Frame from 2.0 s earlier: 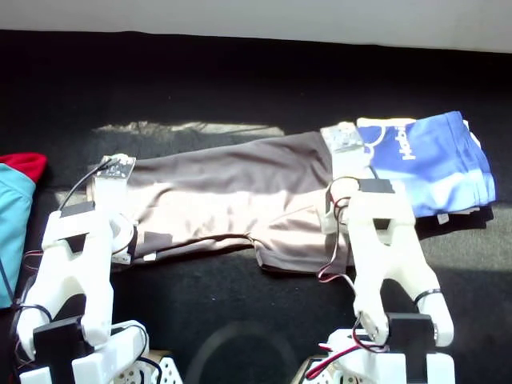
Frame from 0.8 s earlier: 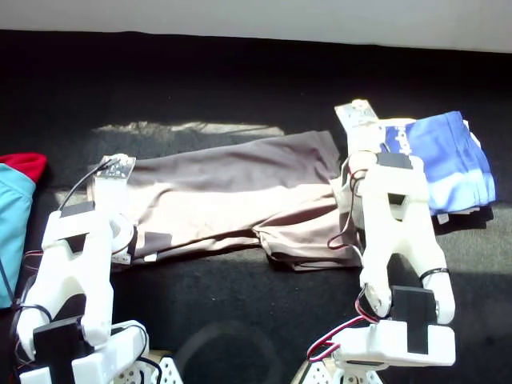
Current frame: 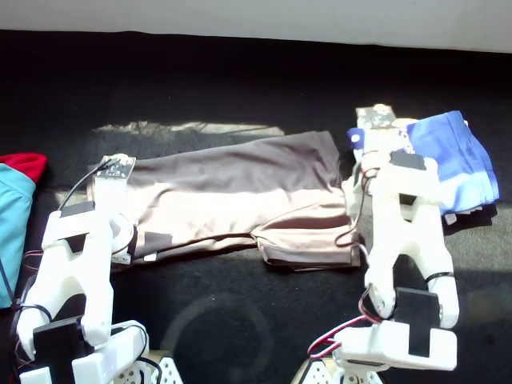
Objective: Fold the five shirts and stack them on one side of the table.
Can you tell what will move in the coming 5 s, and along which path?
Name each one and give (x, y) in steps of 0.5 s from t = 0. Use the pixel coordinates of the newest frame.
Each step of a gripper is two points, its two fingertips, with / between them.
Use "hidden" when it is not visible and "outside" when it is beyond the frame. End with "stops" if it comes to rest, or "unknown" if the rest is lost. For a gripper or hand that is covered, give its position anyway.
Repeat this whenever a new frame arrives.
gray shirt: (234, 201) (233, 201) (233, 201) (232, 200) (229, 198) (223, 195) (214, 192) stops
left gripper: (133, 234)/(123, 234) (133, 234)/(123, 234) (133, 234)/(123, 234) (133, 234)/(123, 234) (133, 234)/(124, 234) (134, 234)/(124, 234) (134, 234)/(124, 234) (134, 234)/(124, 234) (134, 234)/(124, 234) (134, 234)/(124, 234) (124, 220)/(109, 222)
right gripper: (350, 201)/(370, 198) (313, 242)/(334, 225) (305, 258)/(327, 240) (303, 261)/(314, 250) (312, 236)/(321, 229) (312, 199)/(320, 193) (305, 156)/(315, 152) (301, 149)/(319, 143) (274, 161)/(298, 152) (256, 180)/(275, 170) (273, 174)/(292, 166)

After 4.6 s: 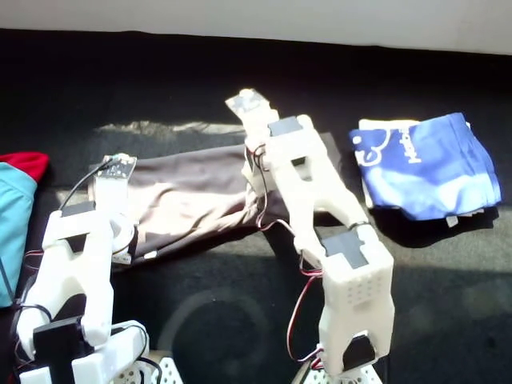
gray shirt: (213, 192) (213, 192) (213, 192) (213, 192) (213, 192) (215, 192) (204, 195) (185, 200) (186, 201) (211, 198) (236, 195)
left gripper: (134, 234)/(124, 234) (121, 217)/(105, 219) (112, 207)/(88, 210) (114, 224)/(81, 227) (123, 224)/(95, 223) (130, 220)/(113, 218) (108, 219)/(98, 218) (68, 222)/(60, 221) (101, 194)/(94, 193) (185, 188)/(178, 186) (270, 182)/(263, 179)
right gripper: (254, 184)/(273, 174) (278, 172)/(296, 164) (296, 164)/(315, 157) (301, 168)/(321, 161) (311, 166)/(331, 158) (321, 165)/(342, 158) (338, 193)/(359, 188) (356, 241)/(378, 238) (363, 284)/(385, 285) (367, 279)/(389, 281) (371, 273)/(394, 277)

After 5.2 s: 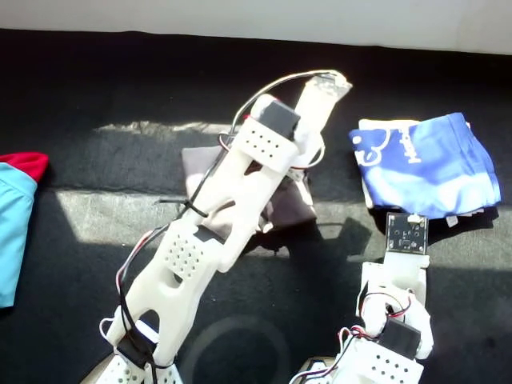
left gripper: (304, 180)/(297, 177) (270, 157)/(261, 155) (259, 168)/(246, 160) (268, 160)/(258, 154) (270, 148)/(259, 143) (265, 150)/(248, 144) (271, 159)/(260, 154) (280, 139)/(272, 136) (278, 159)/(263, 151) (281, 157)/(267, 149) (285, 146)/(275, 141)

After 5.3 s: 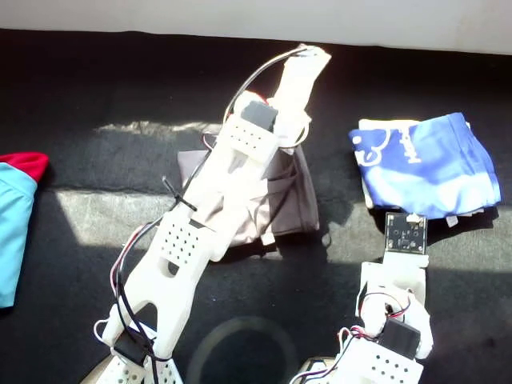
left gripper: (288, 140)/(280, 136) (284, 155)/(274, 150) (281, 171)/(268, 165) (283, 187)/(271, 181) (294, 205)/(284, 199) (310, 218)/(301, 211) (304, 208)/(296, 201) (326, 222)/(318, 215) (280, 161)/(271, 156) (224, 159)/(215, 155) (195, 156)/(186, 154)
right gripper: (372, 271)/(395, 275) (372, 271)/(395, 275) (372, 271)/(395, 275) (381, 272)/(403, 279) (392, 274)/(415, 285) (393, 274)/(415, 285) (393, 273)/(415, 285) (393, 273)/(415, 285) (378, 270)/(406, 280) (311, 235)/(341, 231) (290, 232)/(315, 224)

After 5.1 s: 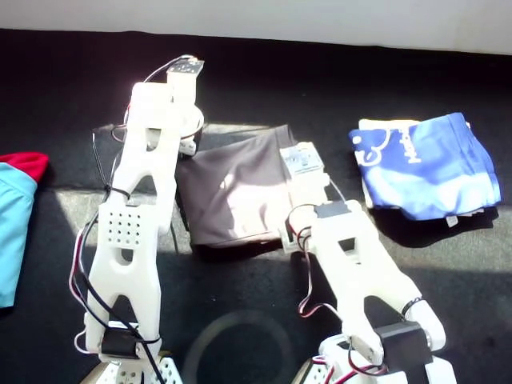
gray shirt: (247, 190) (247, 190) (247, 186) (247, 190) (247, 190) (246, 190) (246, 188) (256, 185) (312, 166) (394, 152) (420, 164)
left gripper: (190, 156)/(182, 154) (183, 157)/(174, 154) (181, 133)/(172, 130) (198, 174)/(189, 171) (160, 194)/(151, 193) (148, 201)/(138, 200) stops
right gripper: (288, 233)/(312, 225) (313, 227)/(322, 225) (322, 181)/(331, 179) (312, 184)/(342, 181) (289, 169)/(320, 168) (272, 169)/(303, 168) (276, 166)/(292, 167) (292, 160)/(301, 160) (326, 126)/(336, 123) (418, 118)/(428, 118) (450, 136)/(459, 138)

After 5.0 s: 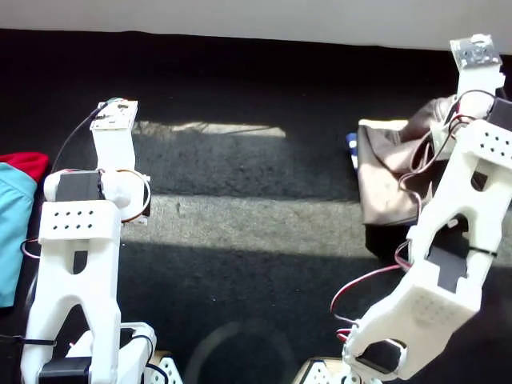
gray shirt: (420, 164) (423, 167) (426, 168) (430, 168) stops
right gripper: (450, 136)/(459, 138) (461, 141)/(470, 143) (467, 149)/(476, 152) (467, 163)/(477, 166) (455, 166)/(482, 174) (475, 134)/(502, 146) (455, 150)/(483, 162) (445, 158)/(474, 170) (449, 154)/(478, 166) (451, 146)/(480, 158) (454, 138)/(483, 150)

